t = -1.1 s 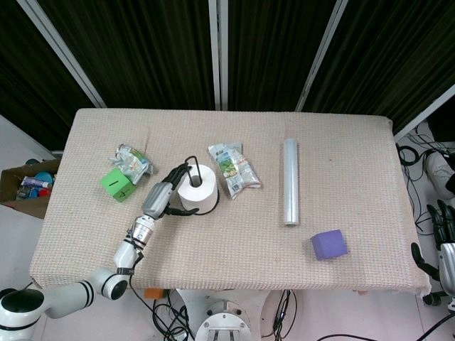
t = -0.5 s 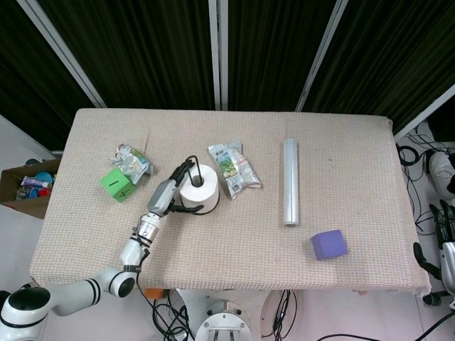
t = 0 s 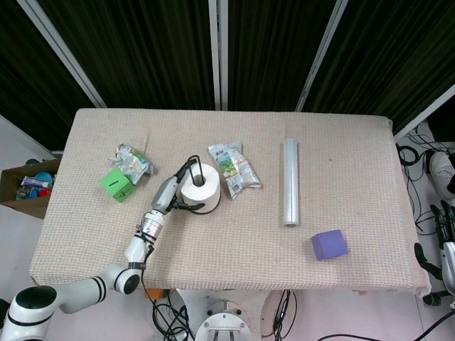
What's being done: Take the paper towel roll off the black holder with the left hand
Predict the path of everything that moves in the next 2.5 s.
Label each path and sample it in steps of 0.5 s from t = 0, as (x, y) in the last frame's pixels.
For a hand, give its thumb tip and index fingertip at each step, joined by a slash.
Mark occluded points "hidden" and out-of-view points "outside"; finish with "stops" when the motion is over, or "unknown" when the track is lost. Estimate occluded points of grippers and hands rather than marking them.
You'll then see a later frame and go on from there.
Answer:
white paper towel roll: (200, 188) (200, 180) (191, 149) (146, 151) (156, 205) (160, 211)
black wire holder: (201, 190) (203, 188) (206, 183) stops
left robot hand: (205, 205)/(196, 159) (204, 195)/(191, 148) (194, 172)/(171, 111) (153, 178)/(119, 112) (161, 224)/(150, 174) (161, 229)/(153, 180)
right robot hand: (417, 244)/(432, 205) (417, 244)/(433, 205) (416, 243)/(431, 205) (410, 242)/(424, 204) (406, 242)/(418, 205) (407, 242)/(422, 204)

